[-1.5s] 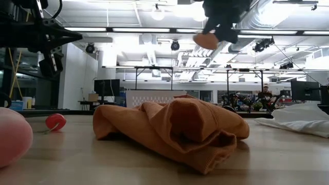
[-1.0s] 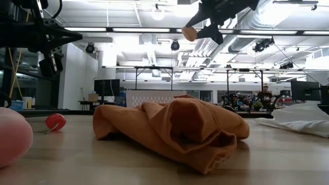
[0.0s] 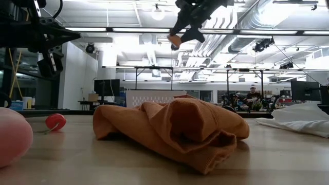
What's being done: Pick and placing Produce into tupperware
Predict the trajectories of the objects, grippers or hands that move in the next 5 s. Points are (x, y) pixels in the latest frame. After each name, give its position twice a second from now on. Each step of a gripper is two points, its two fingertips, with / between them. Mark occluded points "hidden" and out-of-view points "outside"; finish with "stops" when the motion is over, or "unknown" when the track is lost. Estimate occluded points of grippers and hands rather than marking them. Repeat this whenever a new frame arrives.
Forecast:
orange toy produce piece: (174, 40) (171, 59) (167, 77) (167, 90) hidden hidden hidden hidden hidden hidden hidden
robot's right gripper: (170, 36)/(175, 43) (163, 50)/(169, 56) (162, 74)/(169, 78) (162, 90)/(168, 93) (163, 95)/(169, 97) (163, 94)/(169, 96) (162, 94)/(169, 97) (156, 87)/(164, 92) (166, 71)/(173, 77) (168, 56)/(173, 64) (176, 36)/(179, 44)

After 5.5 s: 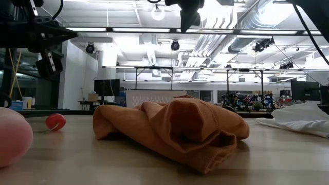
robot's left gripper: (75, 26)/(75, 26) (75, 26)/(75, 26) (75, 26)/(75, 26) (77, 35)/(77, 35) (78, 42)/(78, 42) (78, 42)/(78, 42) (78, 42)/(78, 42) (74, 41)/(74, 41) (72, 41)/(72, 41) (71, 40)/(71, 40) (70, 39)/(70, 39)
robot's right gripper: (183, 31)/(183, 32) (192, 4)/(192, 4) (209, 3)/(209, 3) (237, 17)/(237, 17) (249, 4)/(249, 4) (247, 5)/(247, 5) outside outside (193, 3)/(193, 3) (171, 0)/(176, 8) (168, 18)/(177, 28)

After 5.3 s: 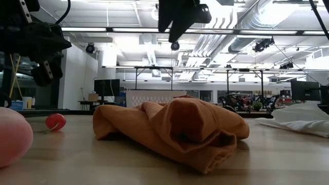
robot's right gripper: (164, 33)/(173, 42) (166, 35)/(171, 45) (168, 59)/(171, 67) (170, 83)/(173, 86) (179, 101)/(180, 101) (178, 107)/(177, 105) (180, 111)/(179, 110) (181, 124)/(181, 122) (182, 124)/(182, 122) (182, 124)/(182, 122) (182, 99)/(182, 100)

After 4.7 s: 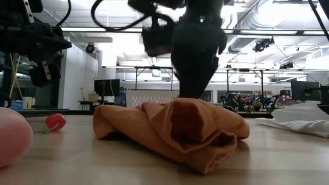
green toy bell pepper: hidden (189, 87) (183, 74) (176, 51) (171, 27) (162, 33) (163, 41) (164, 52) (164, 64) (166, 73) (168, 79)
robot's left gripper: (68, 37)/(68, 37) (68, 37)/(68, 37) (68, 37)/(68, 37) (68, 37)/(68, 37) (68, 37)/(68, 37) (69, 37)/(69, 37) (74, 40)/(74, 40) (82, 31)/(82, 31) (73, 20)/(73, 20) (76, 22)/(76, 22) (78, 20)/(78, 20)
robot's right gripper: (185, 117)/(185, 116) (184, 94)/(185, 96) (181, 79)/(183, 83) (168, 48)/(173, 56) (165, 24)/(171, 35) (154, 30)/(161, 37) (156, 40)/(163, 47) (157, 48)/(164, 53) (158, 62)/(165, 67) (161, 71)/(168, 75) (161, 78)/(168, 82)

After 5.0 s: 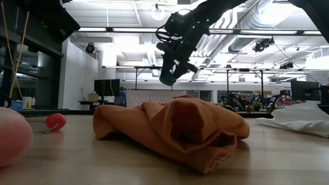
green toy bell pepper: (168, 79) (166, 87) (166, 88) hidden hidden hidden hidden hidden hidden hidden hidden
robot's left gripper: (78, 20)/(78, 20) (78, 20)/(78, 20) (78, 20)/(78, 20) (78, 20)/(78, 20) (78, 21)/(78, 20) (78, 21)/(78, 20) (77, 20)/(77, 20) (77, 21)/(76, 21) (68, 13)/(66, 10) (86, 23)/(84, 21) (108, 48)/(106, 44)
robot's right gripper: (161, 78)/(168, 82) (160, 87)/(167, 90) (160, 87)/(167, 90) (160, 92)/(167, 95) (161, 95)/(168, 97) (160, 94)/(168, 97) (161, 76)/(168, 79) (181, 60)/(182, 61) (197, 25)/(197, 25) (212, 16)/(212, 16) (235, 21)/(235, 21)

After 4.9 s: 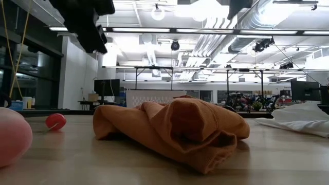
robot's left gripper: (106, 43)/(104, 41) (104, 64)/(110, 54) (104, 79)/(111, 74) (101, 92)/(112, 87) (102, 95)/(113, 91) (108, 113)/(119, 108) (107, 115)/(119, 111) (108, 115)/(119, 111) (99, 116)/(110, 114) stops
robot's right gripper: (228, 19)/(228, 19) (253, 4)/(253, 4) outside outside outside stops

